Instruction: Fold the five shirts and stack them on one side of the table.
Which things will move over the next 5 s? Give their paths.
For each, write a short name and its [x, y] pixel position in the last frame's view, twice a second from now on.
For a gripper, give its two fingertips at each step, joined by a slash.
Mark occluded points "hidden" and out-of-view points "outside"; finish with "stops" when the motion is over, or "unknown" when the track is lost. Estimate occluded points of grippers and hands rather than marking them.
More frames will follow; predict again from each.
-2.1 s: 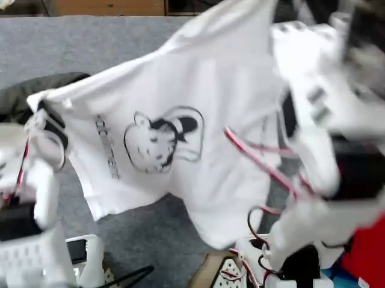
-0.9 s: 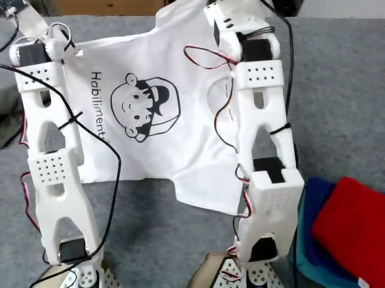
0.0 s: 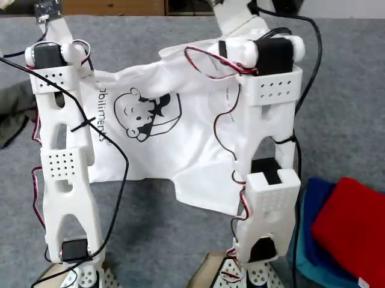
white printed T-shirt: [165, 123] [165, 131] [165, 141] [165, 146] [164, 149] [164, 149] [164, 149] [164, 150] stops
left gripper: [89, 77]/[85, 79] [88, 95]/[84, 96] [87, 132]/[84, 133] [88, 157]/[84, 158] [79, 172]/[76, 172] [79, 170]/[76, 171] [82, 170]/[75, 173] [86, 161]/[76, 164] [89, 152]/[77, 156] [92, 143]/[78, 147] [89, 130]/[76, 133]
right gripper: [221, 47]/[226, 46] [215, 65]/[220, 64] [218, 106]/[222, 105] [226, 153]/[230, 152] [233, 193]/[238, 191] [235, 195]/[239, 193] [235, 203]/[239, 201] [232, 179]/[238, 176] [230, 155]/[237, 151] [227, 131]/[236, 127] [231, 120]/[239, 117]

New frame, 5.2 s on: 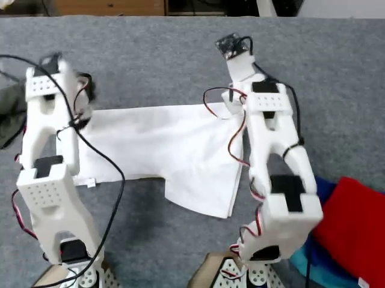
left gripper: [87, 125]/[76, 128] [84, 116]/[73, 120] [80, 108]/[69, 112] [85, 114]/[74, 118] [87, 156]/[77, 159] [74, 173]/[66, 176] [68, 158]/[60, 162] [64, 142]/[56, 145] [63, 142]/[56, 146] [61, 142]/[54, 145] [56, 140]/[50, 144]
right gripper: [232, 116]/[239, 113] [232, 117]/[239, 114] [231, 118]/[238, 116] [231, 119]/[238, 116] [231, 119]/[238, 116] [231, 119]/[238, 116] [230, 117]/[237, 115] [230, 118]/[237, 116] [233, 134]/[238, 130] [229, 165]/[233, 160] [213, 215]/[214, 203]

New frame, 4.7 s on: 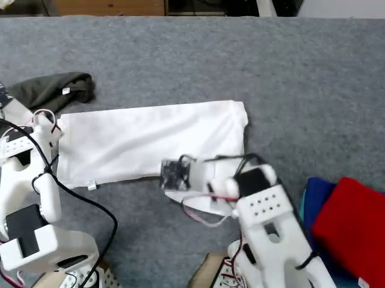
white printed T-shirt: [156, 152] [156, 152] [156, 152] [156, 152] [156, 151] [156, 151] [153, 148] [151, 145] stops
right gripper: [218, 203]/[220, 196] [211, 223]/[211, 208] [208, 221]/[208, 203] [207, 210]/[207, 196] [205, 198]/[205, 190] [203, 187]/[203, 183] [201, 166]/[202, 162] [199, 145]/[200, 141] [197, 132]/[198, 126] [203, 133]/[206, 123] [204, 134]/[208, 123]

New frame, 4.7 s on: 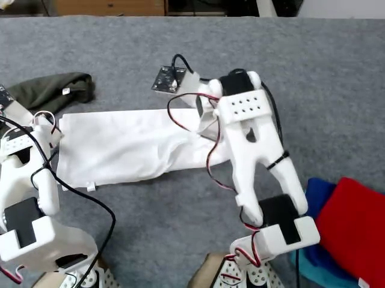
left gripper: [57, 143]/[50, 146] [57, 143]/[50, 146] [57, 143]/[50, 146] [57, 143]/[50, 146] [57, 143]/[50, 146] [57, 143]/[50, 146] [57, 143]/[50, 146] [52, 136]/[42, 141] [62, 144]/[46, 150] [73, 155]/[53, 160] [75, 159]/[55, 164]
right gripper: [206, 133]/[209, 122] [203, 134]/[208, 123] [201, 136]/[206, 125] [197, 135]/[203, 124] [188, 124]/[194, 117] [178, 123]/[184, 115] [179, 114]/[184, 107] [231, 98]/[238, 95] [275, 97]/[282, 97] [282, 99]/[289, 100] [283, 99]/[290, 99]

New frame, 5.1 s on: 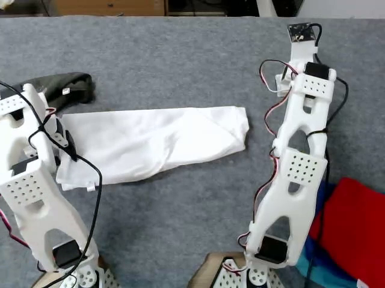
white printed T-shirt: [149, 143] [155, 141] [161, 140] [167, 139] [182, 136] [189, 134] [192, 132] [194, 131] [192, 135] stops
left gripper: [76, 160]/[55, 164] [88, 152]/[73, 155] [100, 144]/[91, 146] [112, 137]/[108, 137] [164, 123]/[161, 122] [196, 120]/[192, 119] [213, 125]/[210, 124] [228, 129]/[224, 127] [241, 129]/[223, 126] [177, 104]/[164, 103] [125, 109]/[117, 109]
right gripper: [283, 98]/[290, 99] [291, 97]/[298, 98] [298, 95]/[306, 97] [306, 94]/[313, 95] stops

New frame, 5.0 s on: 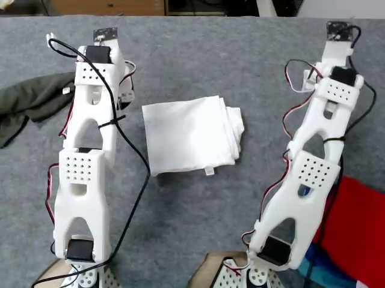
white printed T-shirt: [191, 136] [191, 136] [191, 136] [191, 136] [191, 136] [191, 136] [191, 136] [191, 136] [192, 136] [193, 133] [238, 155]
left gripper: [125, 109]/[117, 109] [131, 105]/[123, 105] [136, 112]/[128, 112] [138, 116]/[130, 116] [135, 115]/[128, 115] [135, 115]/[127, 115] [135, 116]/[127, 116] [135, 118]/[128, 118] [135, 118]/[128, 118] [135, 118]/[128, 118] [132, 116]/[124, 116]
right gripper: [307, 95]/[315, 97] [292, 77]/[300, 79] [245, 102]/[254, 99] [219, 138]/[234, 126] [207, 152]/[220, 132] [204, 155]/[215, 132] [206, 157]/[213, 130] [208, 157]/[210, 134] [210, 150]/[212, 141] [214, 143]/[216, 138] outside

